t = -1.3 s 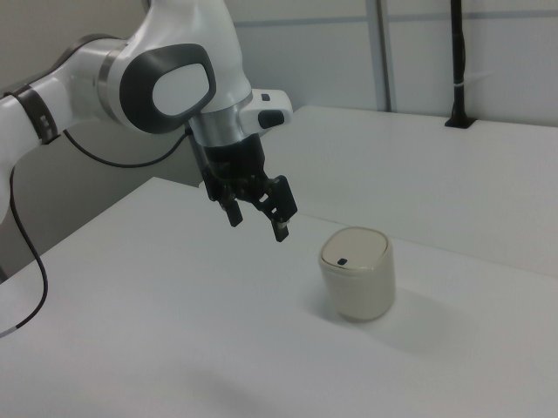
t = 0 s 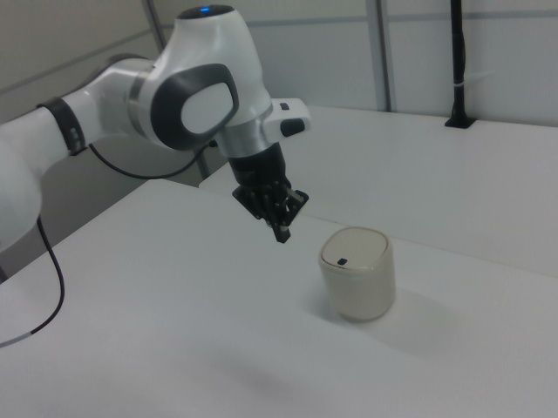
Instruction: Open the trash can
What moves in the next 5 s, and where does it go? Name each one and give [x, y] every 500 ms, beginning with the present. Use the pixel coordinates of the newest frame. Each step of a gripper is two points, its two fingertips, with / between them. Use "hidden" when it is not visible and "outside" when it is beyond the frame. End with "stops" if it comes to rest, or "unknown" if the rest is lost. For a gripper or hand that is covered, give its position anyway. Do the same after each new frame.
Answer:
cream trash can lid: [354, 248] [354, 248] [354, 248] [354, 248] [354, 243] [355, 234] [358, 224] [361, 213] stops
gripper: [285, 239]/[285, 239] [322, 237]/[321, 237] [347, 243]/[347, 243] [349, 257]/[348, 257] [349, 259]/[348, 259] [347, 233]/[347, 233] [294, 211]/[294, 211] [248, 220]/[248, 220] [253, 231]/[238, 226] [269, 237]/[233, 225] [272, 236]/[231, 222]

